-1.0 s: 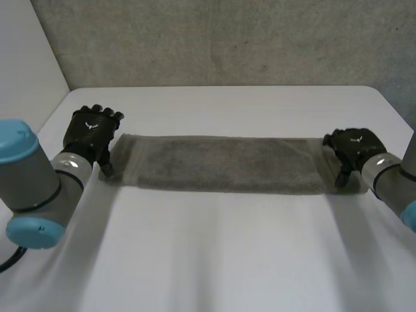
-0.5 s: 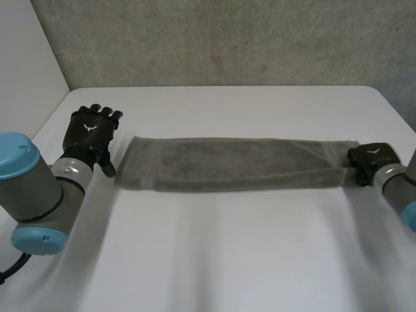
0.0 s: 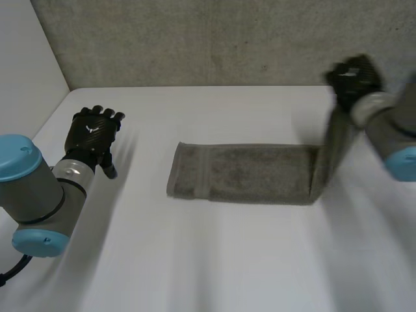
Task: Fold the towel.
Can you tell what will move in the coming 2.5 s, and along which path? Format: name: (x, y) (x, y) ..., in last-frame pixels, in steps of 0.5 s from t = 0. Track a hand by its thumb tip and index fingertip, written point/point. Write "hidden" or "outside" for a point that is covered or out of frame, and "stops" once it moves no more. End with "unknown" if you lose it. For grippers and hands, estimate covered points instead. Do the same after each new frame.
gray towel: (263, 166) (234, 171) (234, 171) (236, 174) (240, 178) (244, 182)
left robot hand: (112, 176)/(121, 118) (114, 179)/(123, 121) (120, 183)/(129, 125) (140, 188)/(150, 129) (170, 193)/(181, 134) (200, 198)/(212, 138)
right robot hand: (341, 104)/(331, 84) (233, 168)/(214, 131) (279, 185)/(266, 158) (292, 195)/(280, 166) (283, 199)/(269, 161) (274, 203)/(257, 155)

